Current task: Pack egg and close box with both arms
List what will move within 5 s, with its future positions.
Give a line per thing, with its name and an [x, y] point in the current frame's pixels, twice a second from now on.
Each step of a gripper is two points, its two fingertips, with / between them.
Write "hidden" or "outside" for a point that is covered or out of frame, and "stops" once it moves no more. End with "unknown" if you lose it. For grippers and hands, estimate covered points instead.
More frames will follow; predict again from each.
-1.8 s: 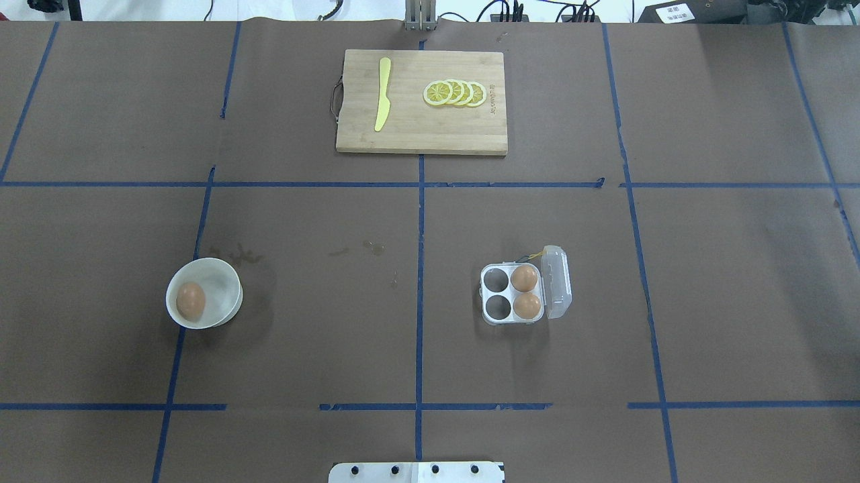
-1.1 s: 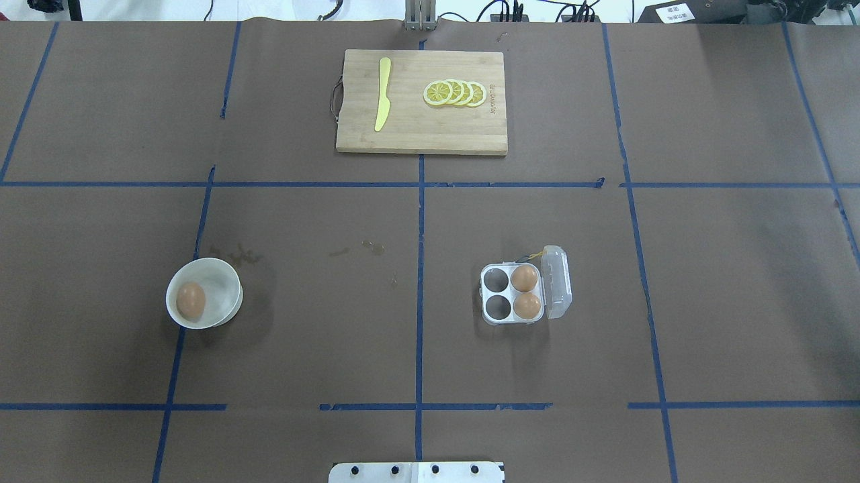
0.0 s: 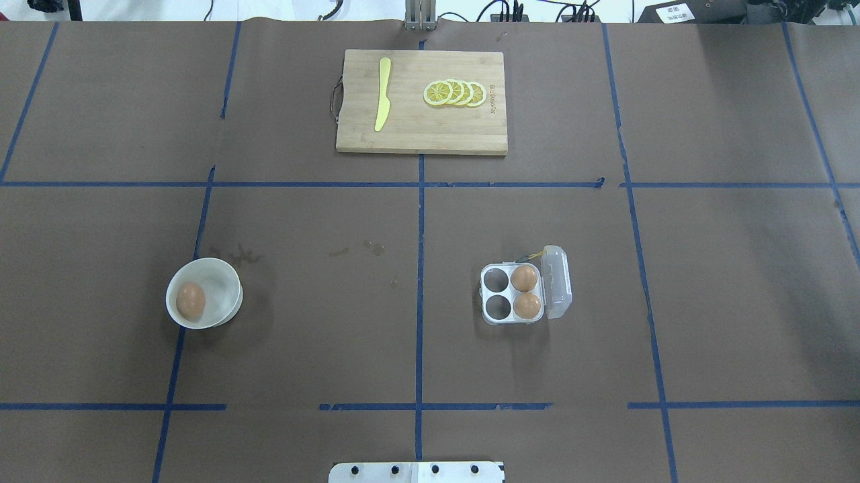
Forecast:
robot's left gripper: outside outside [10, 166]/[54, 181] [127, 242]/[169, 247] [166, 254]/[207, 257] [182, 267]/[218, 270] [188, 281]/[224, 285] [183, 284]/[219, 289] [180, 286]/[217, 290] [182, 291]/[218, 295] [185, 295]/[221, 300]

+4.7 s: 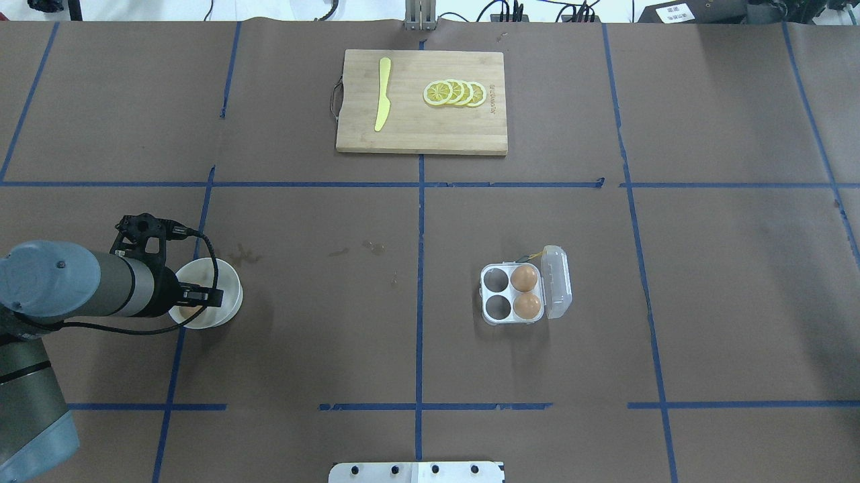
brown egg: [191, 301] [194, 299] [198, 298] [199, 298] [200, 292] [212, 274] [227, 254] [281, 250] [349, 253] [416, 255] [456, 254]
robot's left gripper: [184, 294]/[220, 298] [187, 296]/[220, 300] [193, 296]/[217, 300] [194, 296]/[218, 300] [194, 292]/[218, 296] [193, 281]/[218, 284] [205, 254]/[229, 257] [274, 229]/[298, 229] [359, 251]/[384, 249] [418, 263]/[444, 262] [443, 253]/[470, 258]

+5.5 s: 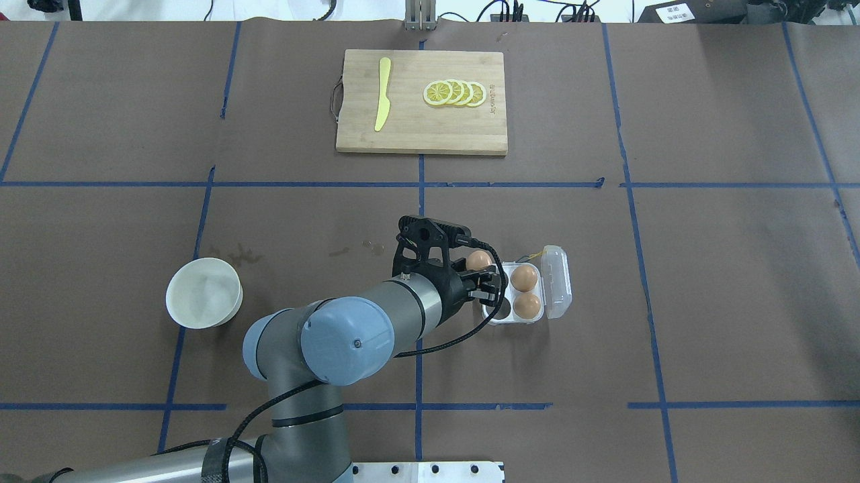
brown egg: [478, 266] [493, 270] [496, 278] [499, 285] [502, 289] [502, 293] [499, 309] stops
robot's left gripper: [468, 265]/[494, 272] [486, 268]/[511, 275] [486, 277]/[511, 284] [489, 285]/[514, 293] [493, 290]/[518, 298] [493, 292]/[517, 300] [481, 290]/[527, 304] [481, 283]/[532, 302] [433, 258]/[485, 276] [315, 187]/[364, 209] [149, 117]/[195, 146]
robot's right gripper: outside outside outside outside outside outside outside outside outside outside [843, 178]/outside

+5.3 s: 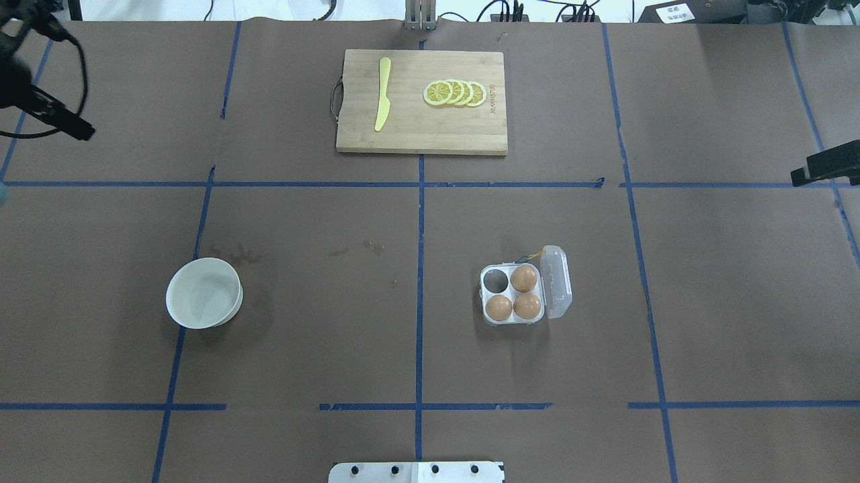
robot's left gripper: [37, 103]/[85, 134] outside outside outside outside outside outside stops
robot's right gripper: [794, 188]/[848, 189] [677, 231]/[734, 234] [613, 263]/[665, 266] [608, 281]/[622, 283] [610, 292]/[610, 292] [604, 293]/[604, 293] [577, 286]/[577, 286] [561, 285]/[561, 285] [536, 290]/[536, 290] [532, 291]/[532, 291] [557, 279]/[558, 279]

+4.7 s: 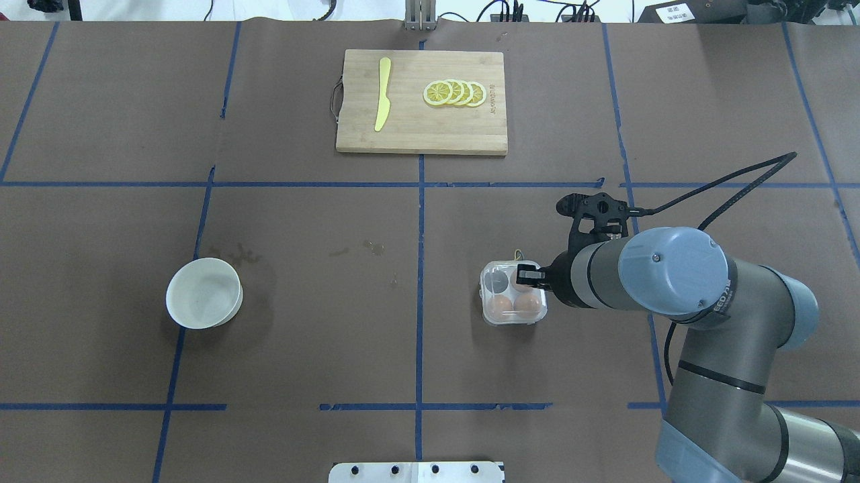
robot's right gripper: [539, 288]/[539, 288] [571, 266]/[584, 267] [668, 225]/[699, 223] [793, 197]/[845, 184] outside outside stops

